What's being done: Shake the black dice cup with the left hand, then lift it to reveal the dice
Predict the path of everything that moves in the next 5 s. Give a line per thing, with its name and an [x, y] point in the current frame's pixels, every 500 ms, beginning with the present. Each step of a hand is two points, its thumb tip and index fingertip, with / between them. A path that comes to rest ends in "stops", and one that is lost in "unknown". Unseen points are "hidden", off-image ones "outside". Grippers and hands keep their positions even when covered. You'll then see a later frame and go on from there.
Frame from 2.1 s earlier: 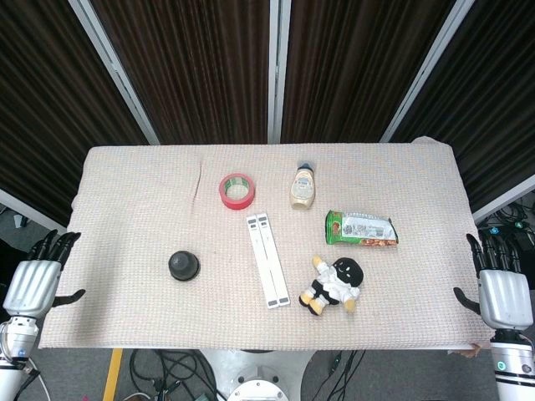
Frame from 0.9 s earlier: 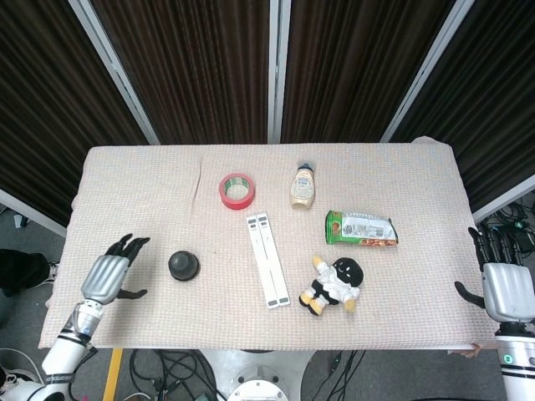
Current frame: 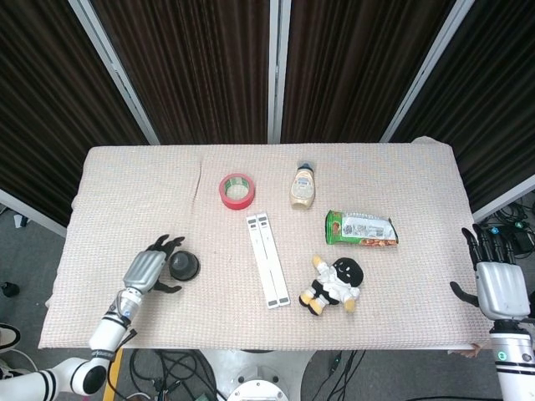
black dice cup cover: [183, 265] [183, 265] [183, 265] [183, 265] [183, 263] [174, 240] [176, 210] [177, 213] [176, 204] [185, 223] [181, 203]
black dice tray with white dice: [185, 267] [185, 267] [185, 267] [185, 266] [185, 265] [176, 241] [178, 213] [179, 216] [178, 207] [187, 225] [183, 205]
left robot hand: [181, 287]/[184, 237] [184, 287]/[187, 239] [186, 285]/[189, 241] [188, 282]/[191, 243] [188, 280]/[191, 247] [180, 258]/[183, 225] [183, 230]/[187, 197] [183, 233]/[186, 199] [184, 224]/[185, 188] [190, 242]/[194, 208] [187, 222]/[189, 188]
right robot hand: [451, 282]/[463, 228] [452, 283]/[463, 229] [451, 284]/[462, 231] [452, 285]/[463, 232] [452, 286]/[464, 232] [449, 287]/[461, 234] [447, 289]/[459, 236] stops

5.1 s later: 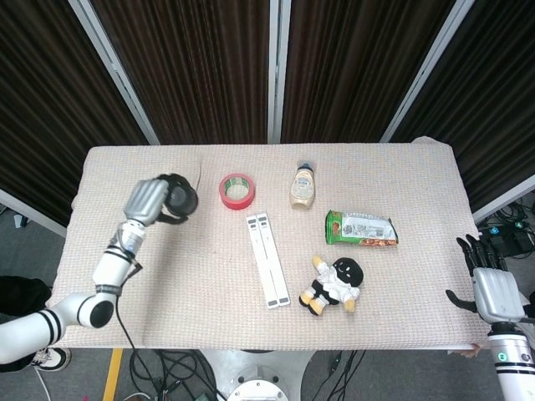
black dice cup cover: [180, 199] [193, 219] [205, 233] [196, 229] [198, 239] [175, 241] [180, 255] [181, 257] [181, 257] [178, 246] [160, 231]
black dice tray with white dice: [182, 201] [195, 222] [207, 236] [197, 231] [200, 241] [177, 244] [181, 257] stops
left robot hand: [186, 218]/[188, 185] [198, 239]/[202, 205] [208, 254]/[215, 219] [199, 249]/[206, 214] [202, 259]/[209, 224] [180, 260]/[184, 228] [177, 273]/[188, 231] [174, 274]/[187, 225] [173, 270]/[183, 237] [172, 260]/[178, 230] [153, 244]/[157, 216]

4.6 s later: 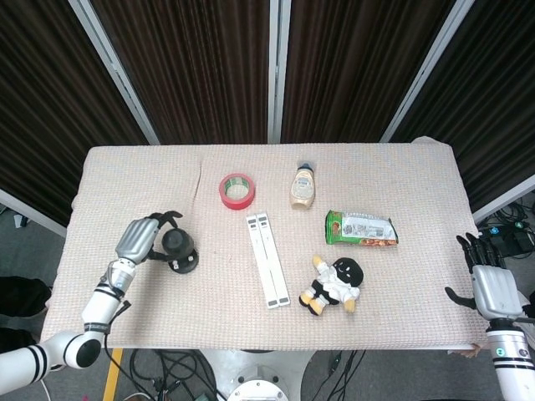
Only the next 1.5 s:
black dice cup cover: [177, 243] [155, 228] [161, 231] [161, 231]
left robot hand: [171, 258]/[176, 227] [149, 241]/[152, 213] [151, 236]/[155, 192] [116, 246]/[110, 202]

